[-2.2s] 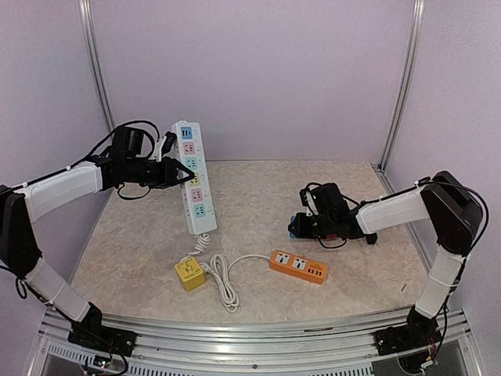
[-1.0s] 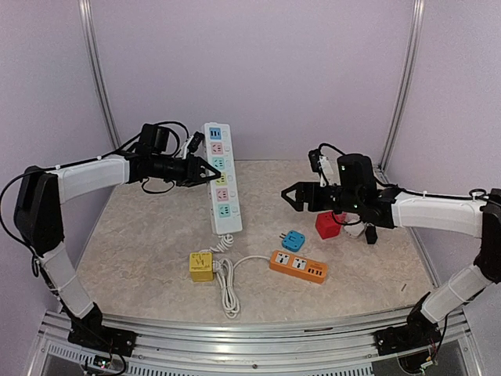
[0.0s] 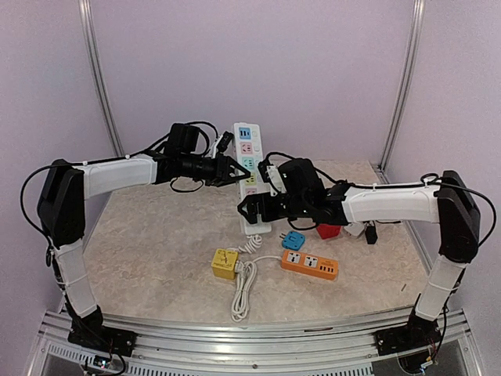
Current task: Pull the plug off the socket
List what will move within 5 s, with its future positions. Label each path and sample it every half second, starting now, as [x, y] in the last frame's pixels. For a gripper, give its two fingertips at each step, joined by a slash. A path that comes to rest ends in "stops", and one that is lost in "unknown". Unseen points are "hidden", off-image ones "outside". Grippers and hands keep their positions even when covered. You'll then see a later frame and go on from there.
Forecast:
white power strip: [252, 179] [257, 178] [266, 177] [271, 179] [273, 180] [274, 182] [274, 184] [271, 191] [268, 199] stops
yellow cube socket: [225, 263] [229, 262] [235, 258] [238, 257] [238, 258] [238, 258] [237, 258] [235, 257] [233, 255] [232, 252] [235, 249]
white plug with long bundled cord: [244, 287] [248, 285] [254, 282] [256, 280] [256, 280] [256, 280] [254, 280] [252, 278] [250, 276] [248, 272] [251, 267]
white plug with coiled cord: [248, 245] [252, 244] [262, 241] [265, 240] [266, 242] [267, 243] [266, 243] [263, 242] [260, 240] [258, 235] [258, 231]
robot's left gripper: [245, 178]/[250, 175] [244, 177]/[253, 174] [211, 198]/[234, 196] [227, 236]/[254, 238] [233, 237]/[261, 240] [228, 246]/[257, 252] [230, 248]/[251, 252] [229, 246]/[249, 249] [228, 245]/[247, 247] [224, 242]/[242, 241] [229, 241]/[246, 238]
robot's right gripper: [238, 210]/[265, 205] [242, 215]/[265, 211] [255, 210]/[279, 209] [258, 211]/[281, 210] [260, 213]/[284, 213] [261, 214]/[285, 214] [261, 214]/[285, 214] [260, 219]/[283, 220] [259, 220]/[286, 220] [278, 186]/[306, 188] [275, 214]/[292, 217]

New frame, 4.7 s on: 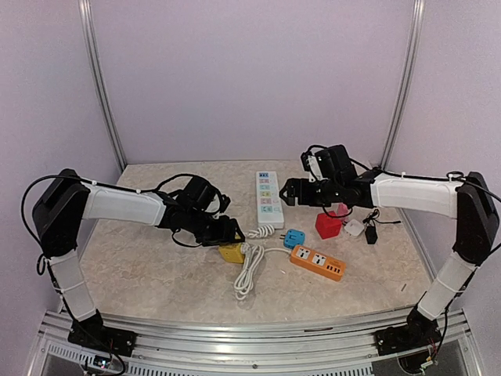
yellow cube socket: [233, 251] [236, 248] [238, 245] [238, 244] [238, 244] [239, 242] [239, 242] [239, 242] [241, 241] stops
white plug with long bundled cord: [248, 269] [254, 265] [256, 260] [255, 260] [254, 259] [257, 259] [256, 260] [256, 259] [258, 259] stops
white plug with coiled cord: [258, 233] [259, 229] [258, 224] [258, 223] [255, 222] [254, 220] stops
robot's left gripper: [227, 242]/[243, 239] [231, 241]/[246, 235] [231, 236]/[247, 230] [230, 236]/[246, 230] [231, 236]/[246, 230] [230, 235]/[245, 230] [229, 236]/[244, 231] [229, 236]/[244, 230] stops
robot's right gripper: [280, 195]/[304, 196] [260, 212]/[276, 213] [249, 228]/[262, 228] [251, 238]/[261, 239] [248, 244]/[255, 245] [250, 243]/[255, 244] [251, 243]/[255, 244] [250, 243]/[254, 243] [254, 240]/[258, 241] stops

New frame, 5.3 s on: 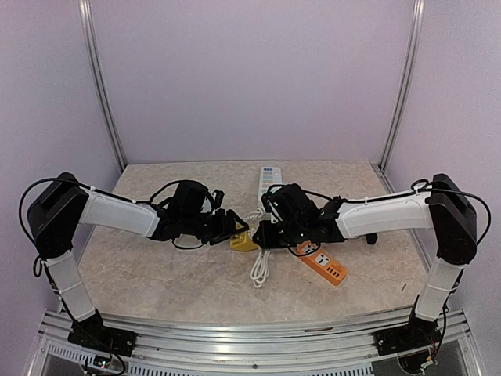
yellow cube socket: [243, 240] [245, 239] [245, 237] [245, 237] [245, 236] [243, 236] [240, 238] [237, 240] [230, 239] [223, 238] [216, 237]
blue plug adapter: hidden hidden [296, 236] [297, 235] [298, 234] [298, 234] hidden hidden hidden hidden [303, 222]
white plug with long bundled cord: [261, 257] [263, 256] [263, 254] [264, 254] [265, 253] [265, 252] [267, 249] [270, 247] [279, 242] [287, 236] [295, 231]
white plug with coiled cord: [254, 216] [255, 215] [254, 213] [254, 213] [253, 211] [253, 212] [252, 214] [251, 216] [246, 216] [240, 217] [236, 217]
robot's left gripper: [233, 234]/[246, 227] [233, 234]/[247, 227] [234, 230]/[246, 222] [233, 232]/[246, 224] [233, 228]/[246, 221] [233, 230]/[246, 223] [233, 230]/[246, 223] [226, 236]/[239, 229] [222, 235]/[236, 229] [212, 230]/[226, 226] [206, 229]/[221, 227]
robot's right gripper: [256, 238]/[261, 238] [257, 238]/[261, 238] [256, 233]/[262, 232] [257, 234]/[262, 234] [256, 231]/[262, 230] [259, 232]/[263, 232] [259, 231]/[263, 231] [261, 228]/[266, 228] [270, 218]/[275, 217] [301, 200]/[306, 201] [293, 214]/[297, 214]

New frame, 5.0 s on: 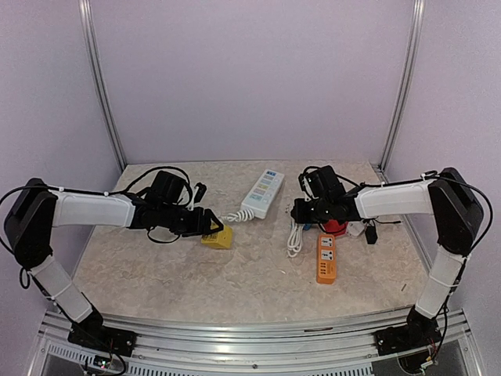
white power strip: [262, 193] [267, 198] [271, 203] [276, 207] [277, 209] [278, 211] [280, 208] [283, 205] stops
yellow cube socket: [217, 237] [218, 233] [221, 228] [224, 225] [225, 221] [226, 217] [228, 206] [231, 199] [233, 197] [231, 199] [229, 200]
white plug with long bundled cord: [295, 231] [291, 232] [286, 232] [283, 233] stops
white plug with coiled cord: [236, 217] [239, 218] [242, 219] [246, 219] [248, 221] [250, 222] [252, 214] [254, 208] [254, 206] [252, 207] [250, 208]
robot's left gripper: [207, 229]/[221, 227] [203, 231]/[217, 232] [209, 216]/[224, 223] [215, 209]/[227, 224] [219, 204]/[230, 221] [220, 201]/[233, 223] [204, 178]/[223, 189] [199, 184]/[210, 169] [211, 199]/[224, 181] [214, 201]/[229, 184] [218, 203]/[231, 187]
robot's right gripper: [293, 213]/[298, 213] [290, 207]/[310, 207] [269, 199]/[281, 196] [246, 201]/[251, 199] [239, 217]/[242, 215] [238, 217]/[239, 217] [242, 209]/[243, 209] [246, 196]/[248, 196] [243, 199]/[246, 198] [241, 201]/[243, 200] [238, 202]/[241, 200]

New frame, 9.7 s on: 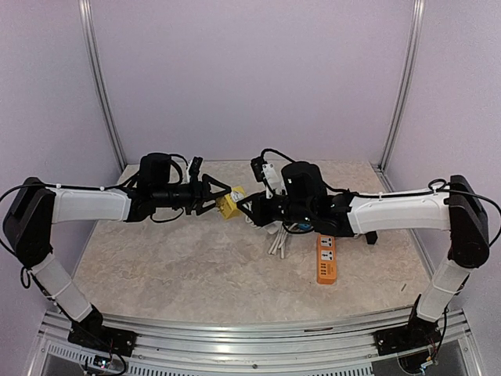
yellow cube socket: [231, 202] [225, 210] [227, 211] [228, 213] [227, 213] [226, 210] stops
white plug with coiled cord: [249, 212] [245, 219] [248, 220] [249, 223] [249, 223] [247, 222] stops
robot's left gripper: [221, 200]/[229, 190] [215, 207]/[226, 198] [217, 204]/[231, 199] [217, 207]/[231, 202] [217, 206]/[231, 202] [216, 205]/[230, 202] [214, 202]/[227, 198] stops
robot's right gripper: [240, 203]/[243, 202] [238, 195]/[257, 191] [242, 203]/[255, 199] [236, 214]/[247, 209] [236, 218]/[241, 216] [236, 218]/[240, 217] [234, 215]/[237, 214] [233, 212]/[237, 210] [238, 210]/[240, 210] [237, 209]/[241, 208] [234, 205]/[248, 201]

